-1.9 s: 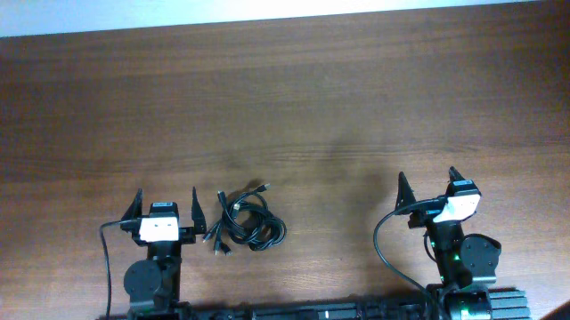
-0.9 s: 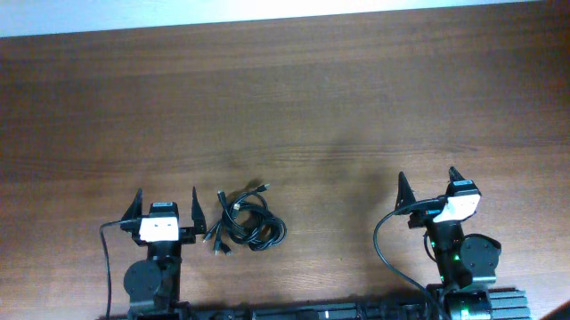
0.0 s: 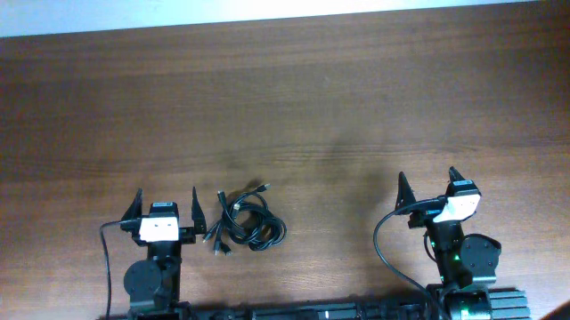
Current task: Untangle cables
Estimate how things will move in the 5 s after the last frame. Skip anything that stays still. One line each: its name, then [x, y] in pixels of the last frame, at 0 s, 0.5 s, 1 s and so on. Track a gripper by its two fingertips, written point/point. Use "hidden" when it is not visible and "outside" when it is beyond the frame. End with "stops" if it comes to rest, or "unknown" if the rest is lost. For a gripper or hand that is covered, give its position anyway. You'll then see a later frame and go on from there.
robot's left gripper: [143, 190]/[192, 188] [143, 190]/[192, 188] [143, 190]/[192, 188] [149, 190]/[198, 190] [147, 188]/[197, 189] [153, 174]/[202, 179] [162, 164]/[208, 170] [190, 181]/[234, 188] [203, 189]/[245, 188] [215, 206]/[258, 195] [212, 216]/[252, 194]

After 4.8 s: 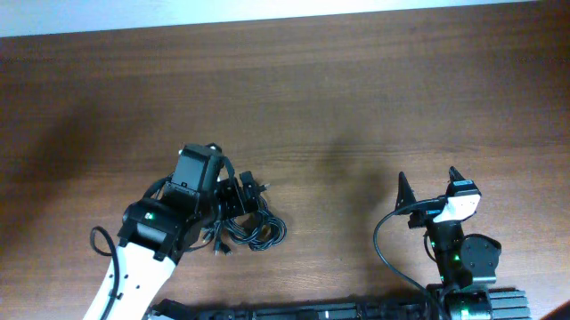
black cable bundle: [248, 222] [248, 222] [248, 222] [248, 222] [249, 222] [255, 214] [261, 204] [261, 193] [261, 193] [266, 195] [273, 197]
robot's left gripper: [215, 203]/[257, 189] [211, 228]/[249, 201] [218, 240]/[254, 214] [220, 240]/[255, 214] [220, 246]/[252, 223] [229, 236]/[246, 223] [242, 206]/[249, 200] [227, 186]/[245, 173] [240, 207]/[258, 196] [244, 213]/[257, 204] [253, 211]/[265, 204]

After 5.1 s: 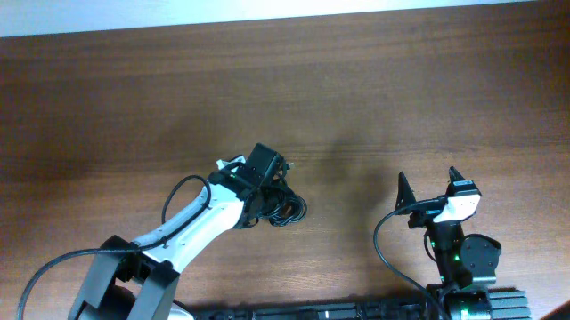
black cable bundle: [274, 197] [266, 182] [268, 168] [274, 179] [280, 188] [280, 188] [280, 188] [280, 187] [280, 184] [281, 180] [283, 176]
robot's left gripper: [250, 206]/[259, 201] [235, 187]/[238, 185] [253, 158]/[255, 159] [251, 166]/[286, 188] [249, 168]/[285, 188] [243, 194]/[285, 193] [246, 218]/[287, 205] [237, 229]/[271, 202] [248, 229]/[268, 212] [252, 217]/[273, 200] [247, 199]/[269, 181]

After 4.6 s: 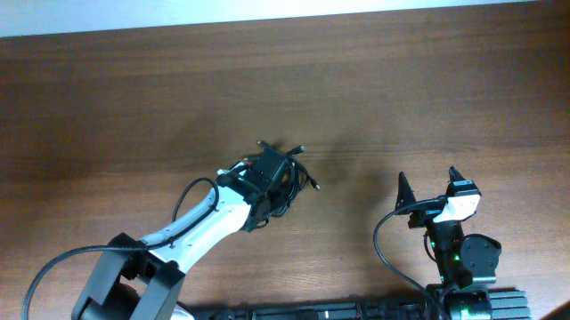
black cable bundle: [281, 180] [283, 175] [285, 170] [284, 165] [281, 160] [282, 162] [303, 142] [330, 116] [347, 119] [351, 140] [355, 159]
robot's left gripper: [252, 215]/[272, 199] [246, 198]/[269, 179] [246, 199]/[269, 180] [229, 198]/[261, 184] [228, 182]/[261, 171] [243, 173]/[244, 173] [259, 132]/[259, 132] [293, 92]/[294, 92] [316, 91]/[316, 92] [322, 98]/[322, 98] [341, 123]/[341, 124]
robot's right gripper: [402, 174]/[448, 168] [402, 174]/[448, 168] [402, 174]/[448, 168] [402, 174]/[448, 168] [402, 174]/[448, 168] [402, 174]/[448, 168] [402, 174]/[448, 168] [399, 173]/[443, 166] [400, 172]/[443, 158] [394, 152]/[436, 132] [387, 159]/[426, 135]

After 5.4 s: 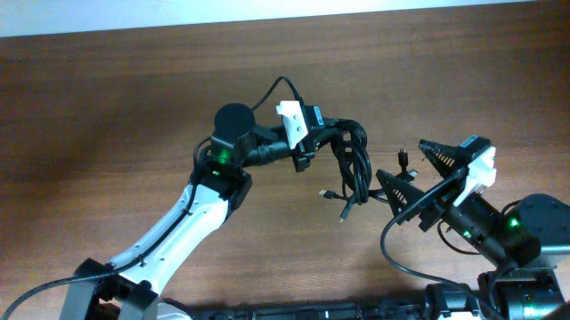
black cable bundle: [356, 165] [361, 164] [366, 164] [368, 165] [372, 164] [368, 166] [354, 175] [352, 172] [350, 170] [343, 171] [344, 164]
robot's left gripper: [348, 126]/[348, 127] [355, 125]/[355, 126] [351, 125]/[352, 126] [352, 140]/[352, 141] [347, 153]/[347, 153] [343, 158]/[343, 159] [331, 152]/[330, 153] [331, 145]/[331, 145] [331, 143]/[331, 144] [333, 148]/[333, 148] [335, 132]/[335, 132]
robot's right gripper: [380, 170]/[419, 142] [370, 168]/[405, 139] [378, 159]/[416, 141] [379, 158]/[418, 141] [387, 150]/[427, 140] [394, 143]/[433, 141] [401, 140]/[441, 140] [387, 154]/[429, 140] [377, 167]/[417, 141] [371, 171]/[408, 143] [366, 180]/[399, 146]

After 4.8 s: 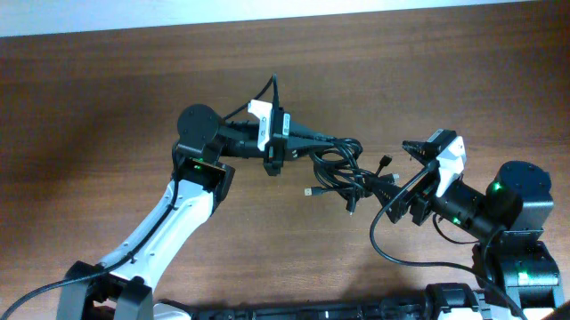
black cable bundle: [344, 170] [344, 155] [354, 167] [350, 190] [347, 196] [342, 164] [333, 131] [338, 136] [340, 143] [351, 149] [369, 150]
robot's left gripper: [334, 143]/[334, 143] [334, 130]/[334, 130] [334, 162]/[334, 162] [333, 176]/[333, 176] [333, 180]/[333, 180] [338, 136]/[338, 136] [315, 98]/[315, 98] [319, 107]/[319, 107] [321, 115]/[321, 115] [335, 126]/[335, 126] [344, 134]/[344, 134]
robot's right gripper: [367, 177]/[401, 144] [369, 175]/[404, 143] [376, 159]/[414, 135] [378, 149]/[415, 127] [379, 145]/[415, 127] [375, 159]/[412, 136] [374, 162]/[412, 137] [382, 157]/[423, 138] [384, 153]/[425, 135] [383, 153]/[425, 136] [413, 121]/[466, 112]

